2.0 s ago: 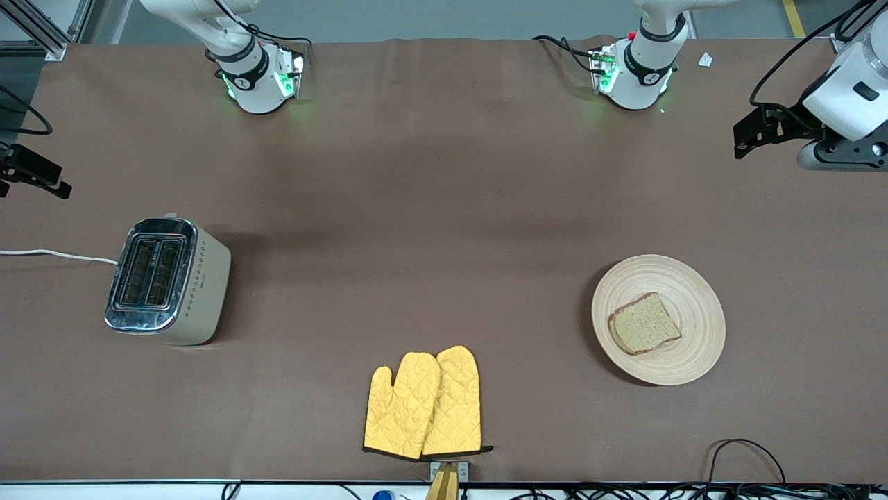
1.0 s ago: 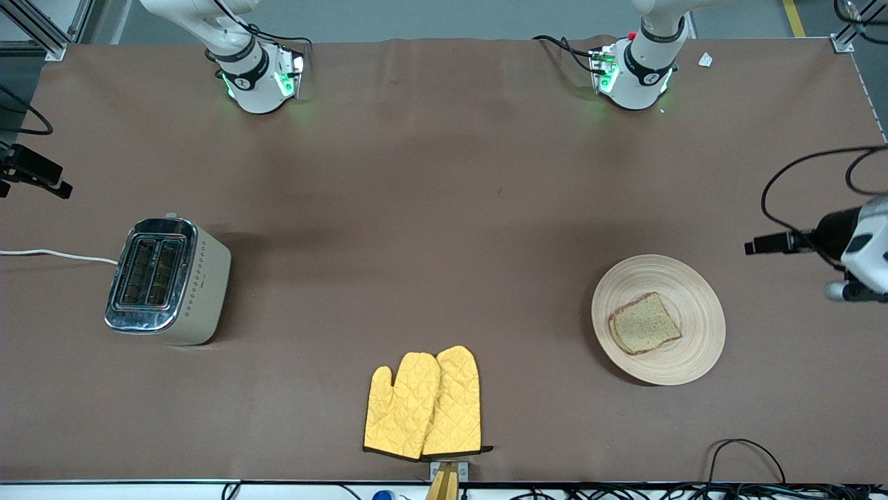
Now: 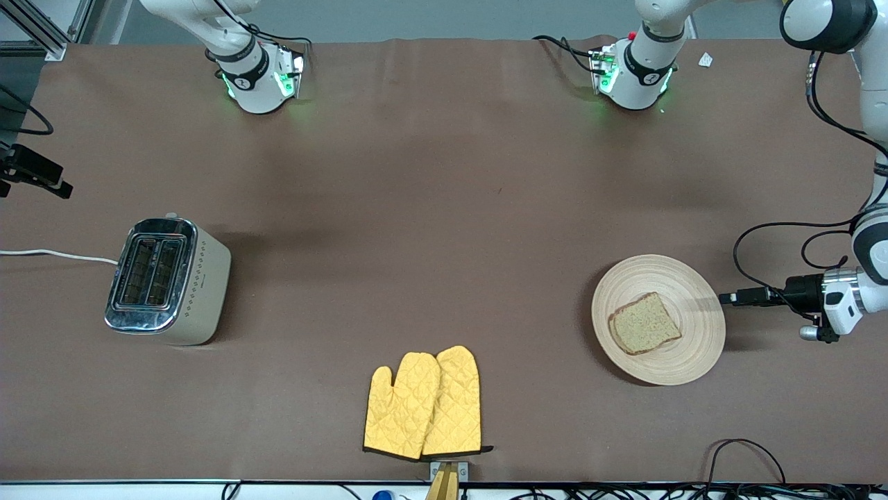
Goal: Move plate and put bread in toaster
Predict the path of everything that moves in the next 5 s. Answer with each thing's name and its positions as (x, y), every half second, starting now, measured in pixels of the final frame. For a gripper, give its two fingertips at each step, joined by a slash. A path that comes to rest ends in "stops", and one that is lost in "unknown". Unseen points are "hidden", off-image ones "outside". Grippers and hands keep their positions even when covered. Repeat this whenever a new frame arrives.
round wooden plate: (658, 319) (655, 319) (648, 318) (623, 313) (589, 304) (513, 279) (466, 261) (441, 255) stops
slice of bread: (645, 324) (642, 324) (634, 324) (607, 318) (573, 308) (497, 282) (451, 263) (426, 257) stops
robot's left gripper: (720, 300)/(732, 303) (706, 312)/(712, 313) (703, 313)/(705, 313) (699, 310)/(699, 310) (649, 302)/(649, 303) (571, 283)/(572, 285) (519, 263)/(521, 264) (489, 256)/(490, 258) (484, 256)/(485, 258) (492, 271)/(505, 276) (605, 302)/(625, 307)
robot's right gripper: (10, 191)/(68, 193) (12, 192)/(70, 193) (12, 192)/(70, 193) (12, 192)/(70, 193) (12, 192)/(70, 193) (12, 192)/(70, 193) (11, 193)/(68, 194) outside/(44, 192) (26, 198)/(85, 197) (149, 238)/(199, 232) (297, 270)/(341, 268)

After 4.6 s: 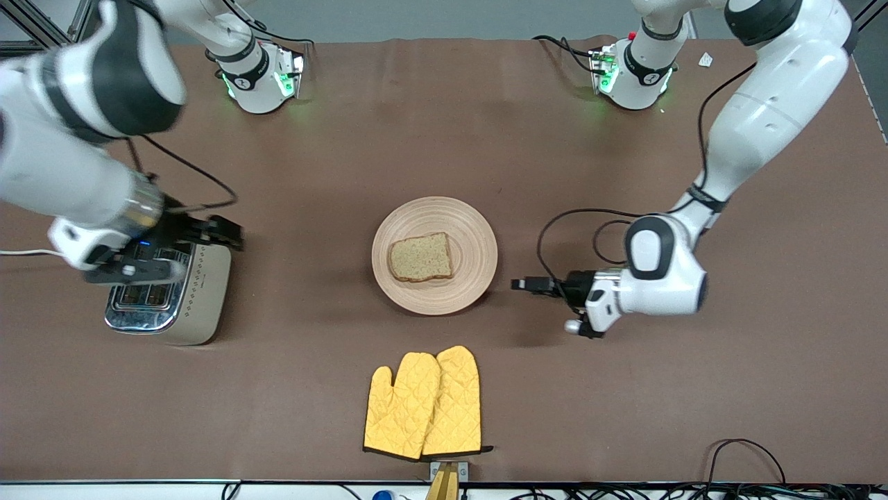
slice of bread: (420, 258) (420, 258) (420, 258) (420, 258) (421, 258) (423, 259) (418, 260) (408, 261) (380, 262) (345, 262) (297, 264)
robot's left gripper: (512, 284)/(530, 289) (636, 308)/(659, 312) (701, 301)/(744, 305) (751, 253)/(808, 256) (791, 226)/(855, 226) (782, 184)/(845, 180) (740, 154)/(800, 148) (743, 153)/(802, 149) (737, 151)/(797, 147) stops
robot's right gripper: (191, 249)/(239, 246) (331, 274)/(373, 272) (366, 281)/(402, 277) (375, 281)/(404, 277) (382, 282)/(403, 280) (390, 279)/(403, 279) (398, 278)/(399, 278) (384, 267)/(384, 267) (358, 263)/(358, 263) (334, 262)/(334, 262) (289, 262)/(289, 262)

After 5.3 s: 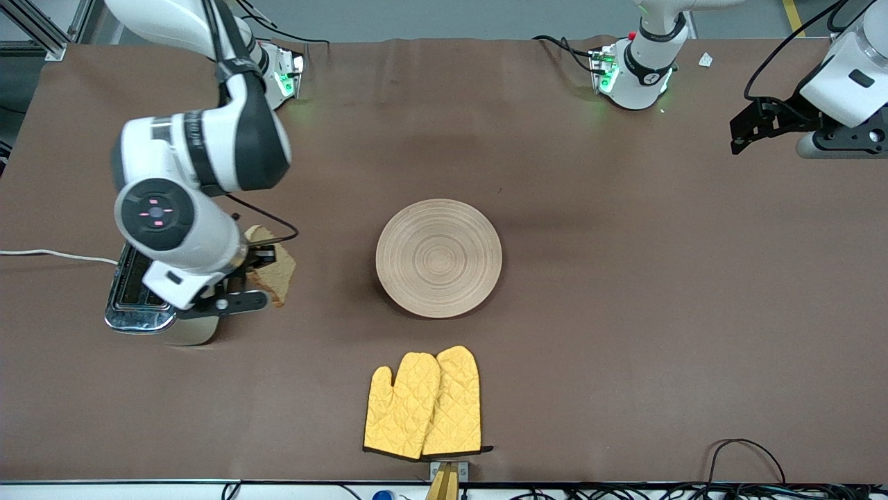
slice of bread: (264, 265) (207, 261) (152, 256) (129, 249) (124, 254) (130, 264) (136, 268) (144, 271) (153, 269) stops
robot's right gripper: (246, 266)/(247, 266) (180, 264)/(181, 264) (113, 257)/(114, 257) (89, 250)/(90, 250) (82, 256)/(83, 256) (93, 263)/(94, 263) (96, 266)/(97, 266) (116, 269)/(117, 269) (124, 267)/(127, 267) (128, 261)/(129, 260) (110, 268)/(135, 263)

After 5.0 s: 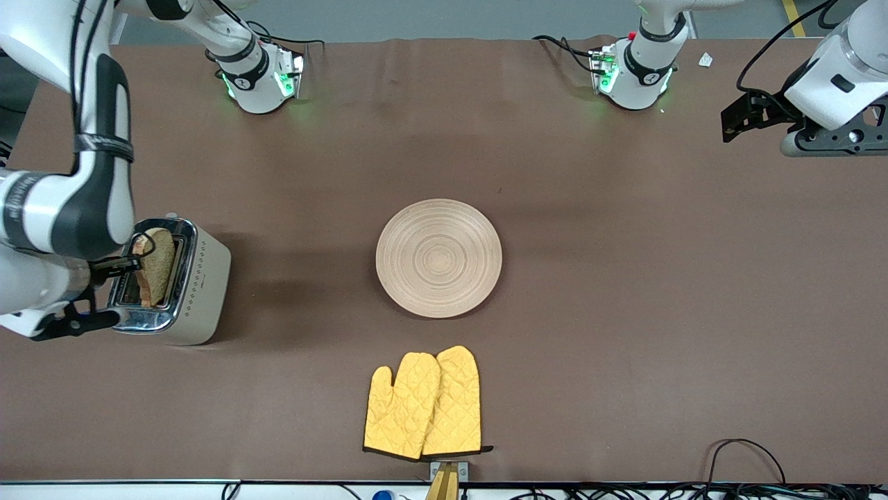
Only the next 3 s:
robot's left gripper: (726, 137)/(786, 137) (728, 136)/(787, 136) (731, 134)/(791, 134) (734, 133)/(795, 133) (742, 131)/(805, 131) stops
robot's right gripper: (111, 268)/(135, 263) (44, 256)/(100, 251) (20, 223)/(74, 226) (35, 193)/(85, 197) (14, 189)/(68, 194) stops

